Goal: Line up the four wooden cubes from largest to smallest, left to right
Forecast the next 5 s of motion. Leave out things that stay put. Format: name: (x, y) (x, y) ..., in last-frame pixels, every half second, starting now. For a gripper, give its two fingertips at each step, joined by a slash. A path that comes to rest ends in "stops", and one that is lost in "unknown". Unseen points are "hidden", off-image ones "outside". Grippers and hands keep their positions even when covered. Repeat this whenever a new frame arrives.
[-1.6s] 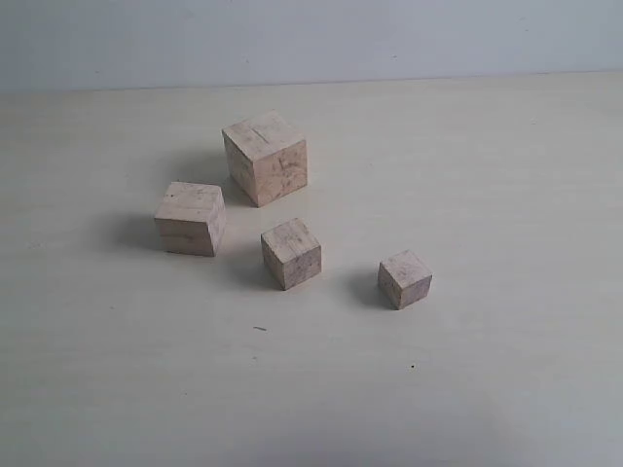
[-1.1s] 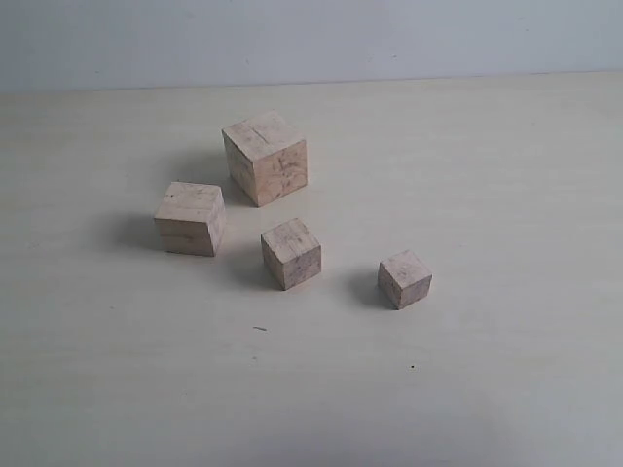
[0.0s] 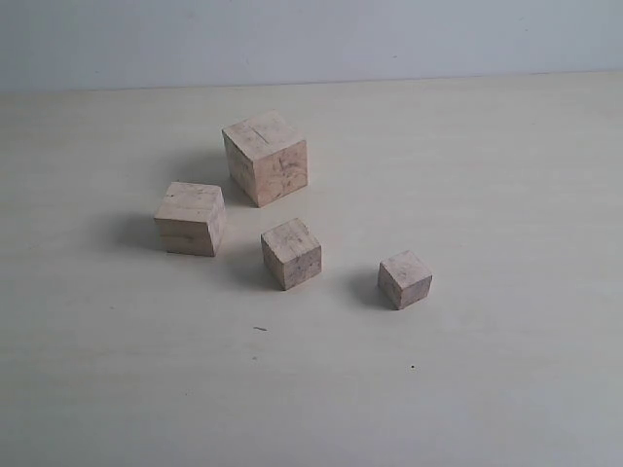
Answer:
largest wooden cube: (265, 158) (265, 158) (265, 158) (265, 158) (265, 158) (265, 158) (265, 158) (265, 158) (266, 158) (256, 144) (160, 124)
robot's right gripper: outside outside outside (351, 72)/(351, 71) (344, 103)/(344, 102) (283, 86)/(330, 75) (207, 99)/(278, 74) (225, 131)/(292, 105) (225, 157)/(288, 127) (241, 161)/(291, 137) (100, 78)/(157, 55)

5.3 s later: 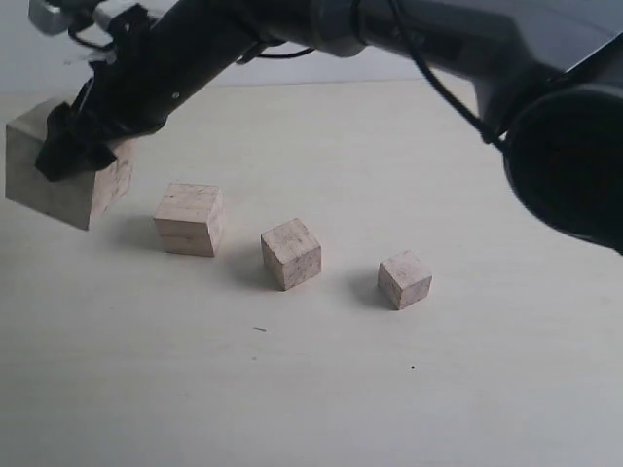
largest wooden cube: (68, 161) (163, 201) (168, 179) (177, 196) (185, 202) (188, 203) (185, 205) stops
second-largest wooden cube: (191, 218) (240, 201) (271, 191) stops
robot's right gripper: (38, 171)/(92, 132) (141, 215)/(183, 172) (153, 197)/(183, 149) (171, 210)/(181, 156) (179, 223)/(189, 170) (180, 223)/(190, 170) (169, 217)/(183, 164) (166, 221)/(183, 158) (153, 192)/(173, 123) (214, 136)/(240, 65) (250, 174)/(286, 117)

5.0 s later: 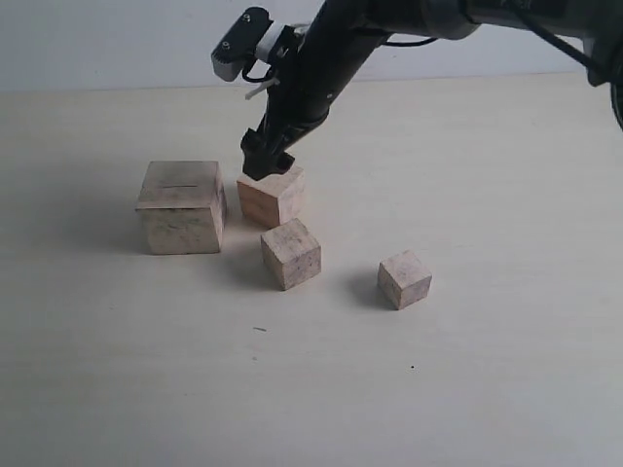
second-largest wooden cube: (271, 191) (271, 191) (274, 189) (263, 187) (254, 212) (245, 216) stops
robot's right gripper: (250, 174)/(286, 117) (247, 196)/(285, 144) (259, 199)/(283, 165) (257, 201)/(263, 160) (249, 227)/(250, 186) (239, 235)/(241, 194) (237, 234)/(240, 194) (236, 237)/(240, 190) (232, 169)/(250, 132) (288, 132)/(289, 132) (264, 246)/(283, 236)

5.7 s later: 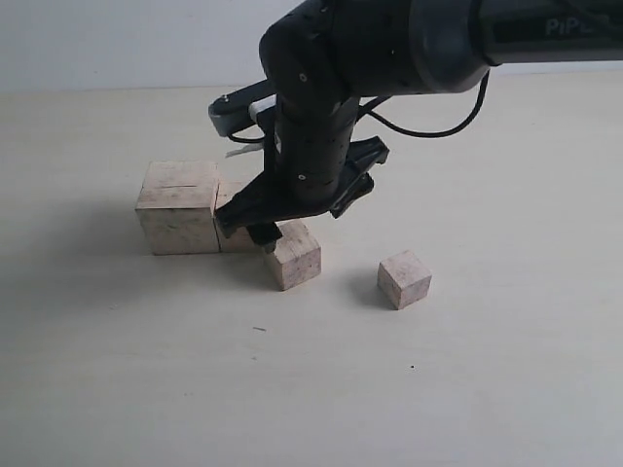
second-smallest wooden cube: (291, 253) (291, 253) (314, 237) (329, 209) (341, 177) (317, 193) (299, 212) (298, 217) stops
robot's right gripper: (266, 246)/(330, 215) (270, 278)/(328, 247) (305, 276)/(344, 241) (432, 138)/(468, 110) (367, 178)/(373, 145) (334, 204)/(331, 169) (321, 231)/(315, 196) (318, 233)/(313, 198) (314, 237)/(310, 193) (314, 201)/(320, 156) (335, 205)/(350, 162)

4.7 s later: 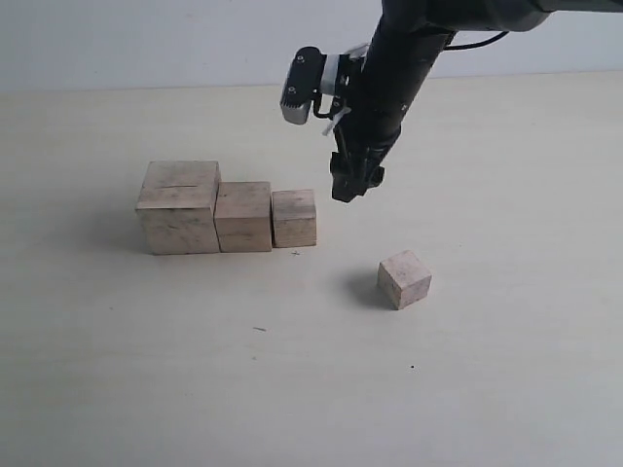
smallest wooden cube: (405, 279) (405, 279) (405, 279) (405, 279) (405, 279) (405, 279) (405, 279) (403, 280) (408, 279) (460, 166) (484, 93)
robot's right gripper: (339, 199)/(349, 155) (334, 211)/(348, 169) (320, 218)/(338, 179) (359, 183)/(393, 153) (394, 222)/(394, 222) (401, 284)/(420, 281) (391, 276)/(452, 253) (388, 301)/(446, 278) (399, 303)/(437, 287) (416, 230)/(451, 207) (502, 96)/(531, 73)

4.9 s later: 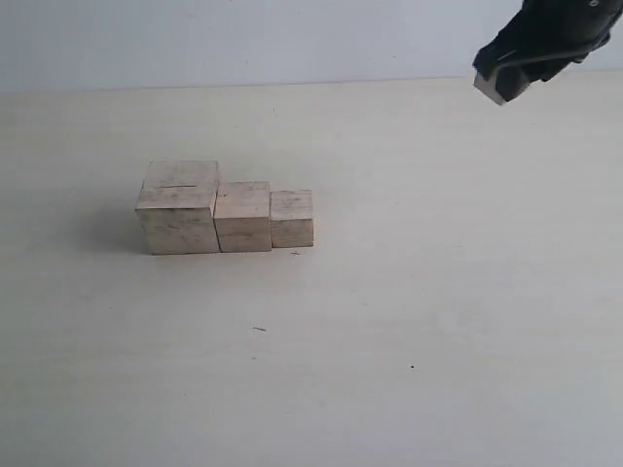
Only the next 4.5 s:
smallest wooden cube: (501, 75) (416, 167) (383, 194) (362, 205) (342, 216) (336, 217) stops
robot's right gripper: (502, 94)/(538, 75) (428, 181)/(437, 157) (392, 215)/(393, 187) (373, 230)/(371, 202) (361, 232)/(359, 203) (353, 234)/(352, 205) (352, 234)/(351, 206) (351, 242)/(351, 208) (365, 224)/(370, 181) (368, 214)/(379, 172)

